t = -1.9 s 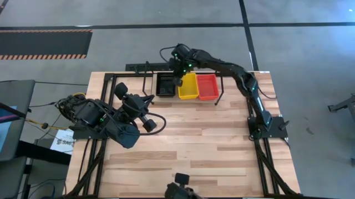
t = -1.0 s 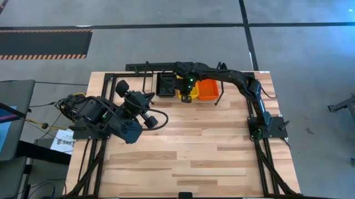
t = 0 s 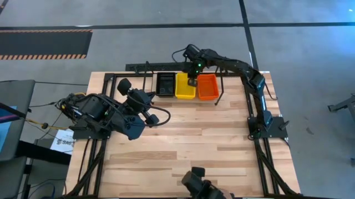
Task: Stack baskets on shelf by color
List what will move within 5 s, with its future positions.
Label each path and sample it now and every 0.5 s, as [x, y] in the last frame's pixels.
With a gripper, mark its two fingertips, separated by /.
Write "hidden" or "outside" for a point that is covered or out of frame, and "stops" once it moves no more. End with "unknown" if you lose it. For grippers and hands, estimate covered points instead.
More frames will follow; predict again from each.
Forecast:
robot's left gripper: [155, 93]/[155, 93] [155, 92]/[155, 92] [155, 92]/[155, 92] [155, 92]/[155, 92] [155, 92]/[155, 92] [155, 93]/[155, 93] [156, 95]/[156, 95] [153, 100]/[153, 100] [167, 115]/[167, 115] [160, 112]/[160, 112] [146, 105]/[146, 105]
robot's right gripper: [187, 78]/[187, 78] [187, 78]/[187, 78] [199, 80]/[199, 80] [206, 99]/[206, 99] [202, 104]/[202, 104] [199, 96]/[199, 96] [198, 95]/[198, 95] [231, 80]/[231, 80] [272, 86]/[272, 86] [279, 96]/[279, 96] [268, 94]/[268, 94]

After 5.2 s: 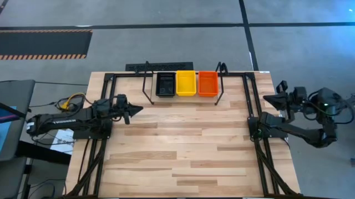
robot's right gripper: [265, 96]/[265, 96] [243, 96]/[243, 96] [227, 97]/[227, 97] [226, 97]/[226, 96] [225, 98]/[225, 98] [225, 98]/[225, 98] [225, 99]/[225, 98] [226, 105]/[226, 103] [226, 105]/[226, 103] [224, 113]/[224, 111] [222, 116]/[222, 115]

